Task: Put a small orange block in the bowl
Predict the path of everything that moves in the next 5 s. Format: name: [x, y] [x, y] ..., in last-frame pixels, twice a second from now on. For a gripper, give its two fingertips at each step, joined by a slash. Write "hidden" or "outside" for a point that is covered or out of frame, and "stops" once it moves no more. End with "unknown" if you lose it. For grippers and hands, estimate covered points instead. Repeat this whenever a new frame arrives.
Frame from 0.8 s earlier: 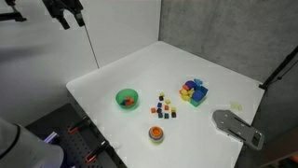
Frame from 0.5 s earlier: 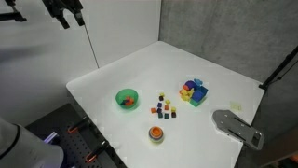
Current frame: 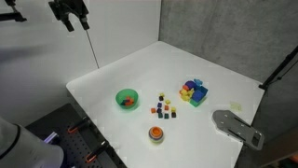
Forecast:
small orange block: [153, 110] [153, 110] [153, 110] [153, 110] [153, 110] [153, 110] [153, 110] [153, 110] [153, 110] [149, 107] [141, 100]
gripper: [86, 30]/[73, 31] [105, 42]/[91, 40] [124, 61]/[112, 55] [137, 75]/[128, 68] [146, 92]/[139, 83] [151, 103]/[145, 93] [153, 109]/[148, 99] [154, 114]/[149, 104] [154, 114]/[150, 106] [153, 111]/[152, 108] [149, 98]/[147, 96]

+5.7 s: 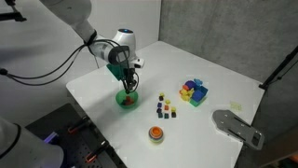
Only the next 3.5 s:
small orange block: [129, 90] [127, 95] [128, 98] [127, 100] stops
gripper: [131, 90]/[129, 87] [127, 93]/[125, 91] [128, 98]/[126, 96] [128, 100]/[124, 97] [134, 94]/[126, 88] [136, 77]/[128, 71] [139, 66]/[128, 59] [140, 56]/[126, 49]

